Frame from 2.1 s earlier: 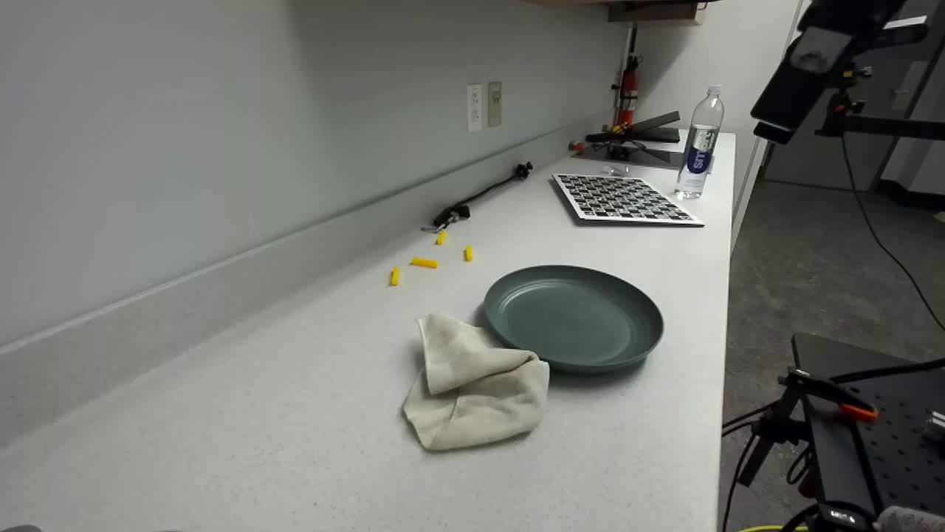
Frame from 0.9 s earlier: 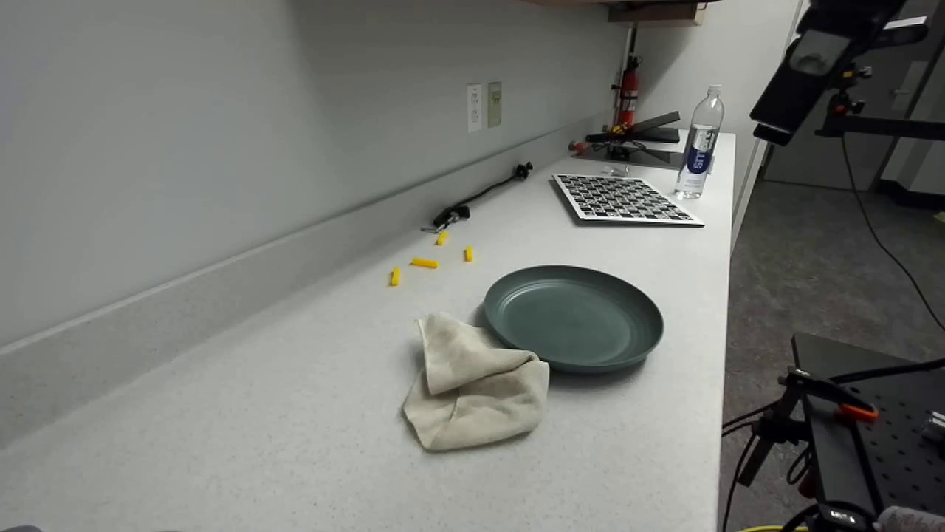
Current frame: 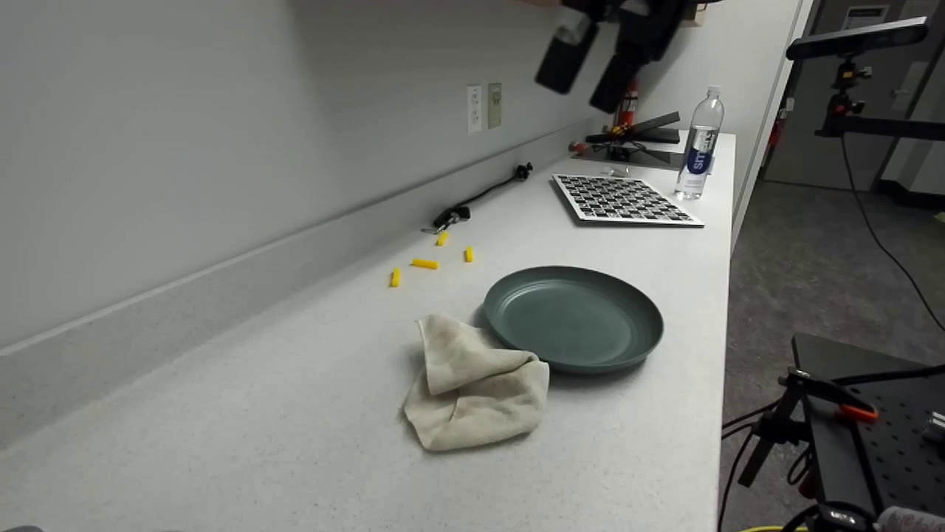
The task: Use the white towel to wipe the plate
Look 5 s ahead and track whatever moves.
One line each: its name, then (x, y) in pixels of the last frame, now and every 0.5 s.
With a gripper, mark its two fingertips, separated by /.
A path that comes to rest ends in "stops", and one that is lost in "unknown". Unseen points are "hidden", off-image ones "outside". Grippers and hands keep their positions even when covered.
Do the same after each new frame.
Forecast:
white towel: (475, 386) (475, 386) (475, 386) (475, 386) (475, 386) (475, 386) (475, 386) (478, 385) (488, 375) (507, 341) (526, 308)
gripper: (600, 105)/(553, 86) (525, 121)/(462, 109) (519, 167)/(462, 176) (518, 249)/(472, 278) (499, 271)/(451, 302) (504, 296)/(459, 331) (488, 337)/(446, 377) (491, 355)/(450, 398) (489, 359)/(462, 386) (481, 366)/(475, 372) (507, 314)/(502, 318)

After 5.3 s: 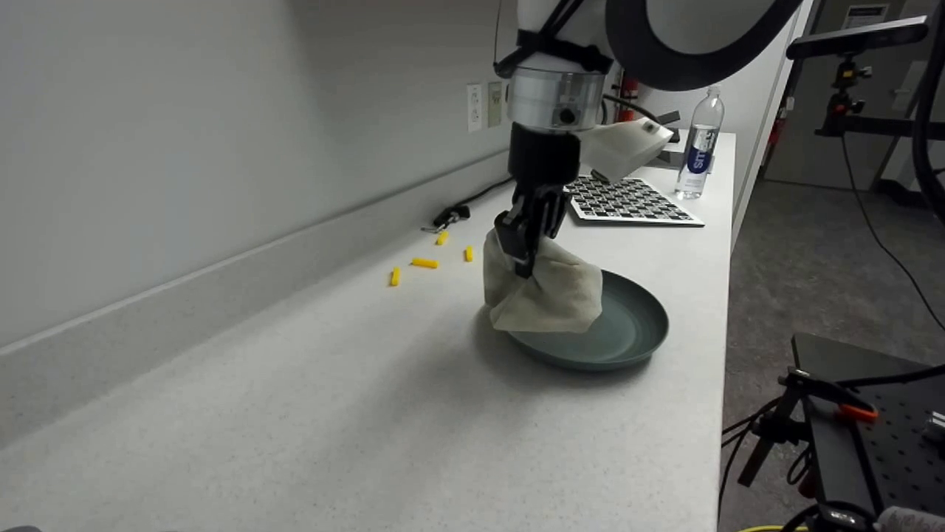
white towel: (539, 285) (556, 263) (561, 289) (544, 323) (561, 325) (593, 322) (584, 319) (575, 317) (570, 307) (577, 280) (565, 287)
gripper: (528, 273)/(524, 277) (548, 253)/(544, 255) (555, 280)/(551, 282) (528, 323)/(524, 327) (547, 332)/(544, 336) (584, 311)/(581, 315) (570, 281)/(566, 285) (545, 297)/(541, 301) (563, 306)/(559, 310) (575, 270)/(572, 274) (552, 263)/(548, 267)

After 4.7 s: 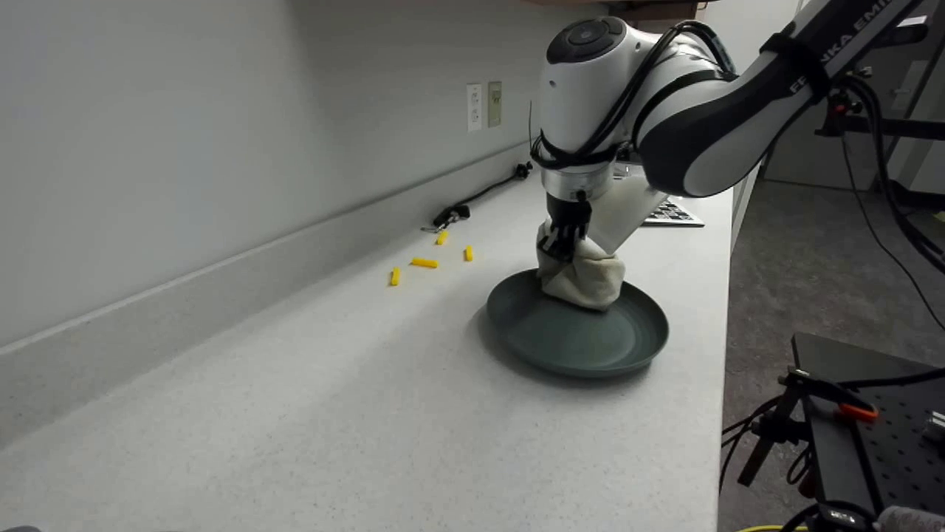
white towel: (579, 270) (558, 295) (566, 293) (576, 289) (586, 285) (569, 319) (583, 326) (591, 281) (586, 289) (568, 316) (571, 308)
gripper: (570, 256)/(566, 260) (546, 283)/(542, 287) (560, 318)/(556, 323) (585, 282)/(581, 286) (577, 270)/(572, 274) (557, 309)/(552, 313) (572, 326)/(567, 330) (582, 268)/(578, 272) (578, 268)/(573, 272) (551, 312)/(546, 317) (551, 301)/(546, 305)

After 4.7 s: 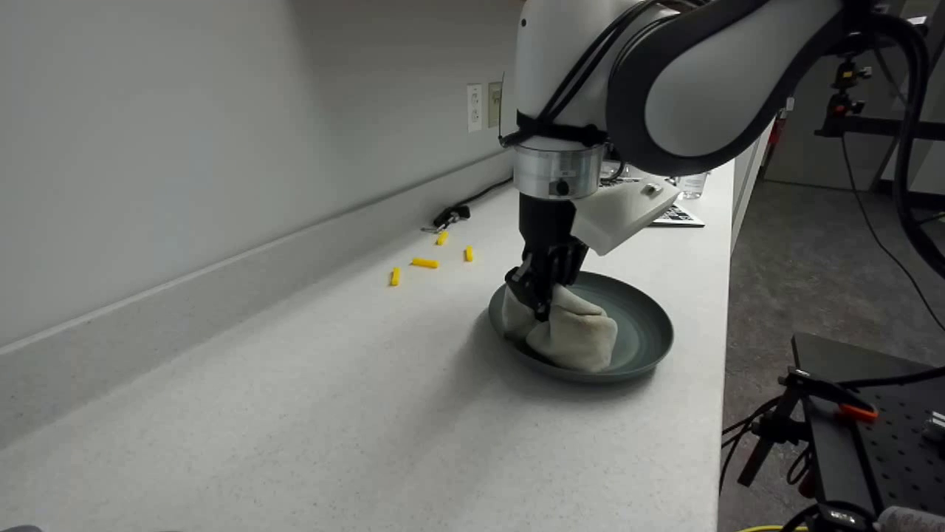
white towel: (560, 325) (576, 300) (593, 279) (605, 294) (604, 333) (561, 330) (515, 318) (496, 336) (487, 361) (474, 380) (461, 398)
gripper: (548, 316)/(543, 320) (559, 287)/(555, 290) (585, 262)/(580, 266) (596, 280)/(592, 284) (590, 330)/(585, 335) (548, 327)/(543, 331) (498, 302)/(493, 306) (479, 328)/(474, 332) (490, 323)/(469, 348) (515, 279)/(481, 313) (553, 243)/(524, 271)

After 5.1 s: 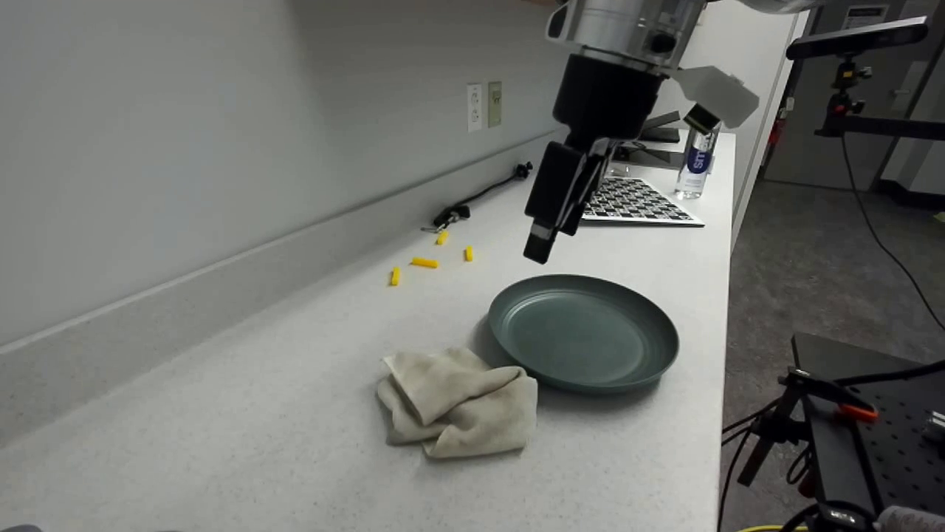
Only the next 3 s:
gripper: (564, 232)/(536, 257) (591, 198)/(566, 217) (589, 183)/(564, 198) stops

